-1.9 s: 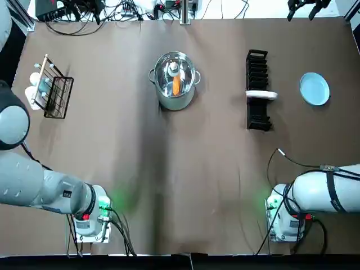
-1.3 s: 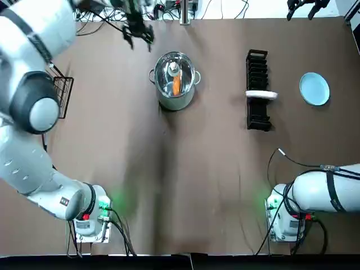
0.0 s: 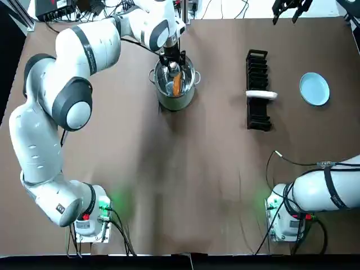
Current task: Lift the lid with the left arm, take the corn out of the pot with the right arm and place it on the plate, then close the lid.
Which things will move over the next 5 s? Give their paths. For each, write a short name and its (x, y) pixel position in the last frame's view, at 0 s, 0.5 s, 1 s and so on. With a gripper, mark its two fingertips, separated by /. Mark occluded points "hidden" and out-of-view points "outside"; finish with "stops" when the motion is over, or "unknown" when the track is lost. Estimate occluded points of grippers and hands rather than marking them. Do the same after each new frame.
glass pot lid with metal knob: (174, 74) (174, 74) (169, 67) (149, 46) (126, 40) (119, 37) (119, 38) (119, 38) (119, 38) (124, 40) (137, 47)
left gripper: (164, 68)/(182, 68) (168, 71)/(178, 71) (164, 64)/(172, 64) (143, 40)/(151, 39) (120, 35)/(130, 35) (113, 33)/(122, 33) (113, 33)/(122, 33) (113, 34)/(122, 34) (113, 34)/(122, 34) (118, 36)/(127, 36) (131, 43)/(140, 43)
right gripper: (274, 25)/(294, 23) (284, 17)/(305, 17) (271, 25)/(290, 23) (242, 37)/(260, 34) (195, 57)/(212, 55) (173, 69)/(189, 69) (169, 76)/(185, 78) (170, 81)/(184, 82) (172, 83)/(182, 84) (175, 77)/(183, 78) (183, 60)/(192, 61)

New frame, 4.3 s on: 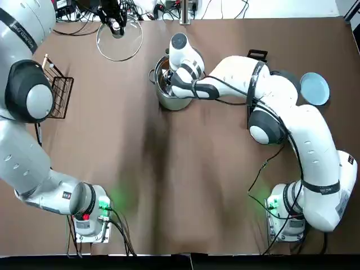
glass pot lid with metal knob: (119, 38) (132, 44) (146, 51) (164, 60) (174, 67) (175, 70) (175, 72) stops
orange-yellow corn cob: hidden hidden (196, 42) (225, 32) (261, 31) (284, 44) (308, 56) (315, 66) (315, 76) (315, 83) (314, 85)
left gripper: (113, 34)/(122, 34) (127, 41)/(135, 40) (140, 47)/(149, 47) (159, 57)/(167, 56) (169, 64)/(178, 63) (170, 66)/(178, 66) (170, 69)/(178, 68) (168, 69)/(180, 68) (166, 69)/(181, 68) (158, 59)/(175, 57) (124, 35)/(143, 35)
right gripper: (173, 83)/(181, 83) (181, 65)/(189, 67) (189, 48)/(198, 50) (221, 31)/(231, 33) (256, 31)/(265, 31) (281, 46)/(288, 42) (305, 61)/(311, 54) (311, 71)/(317, 64) (312, 81)/(318, 73) (311, 87)/(318, 79) (310, 78)/(320, 70)

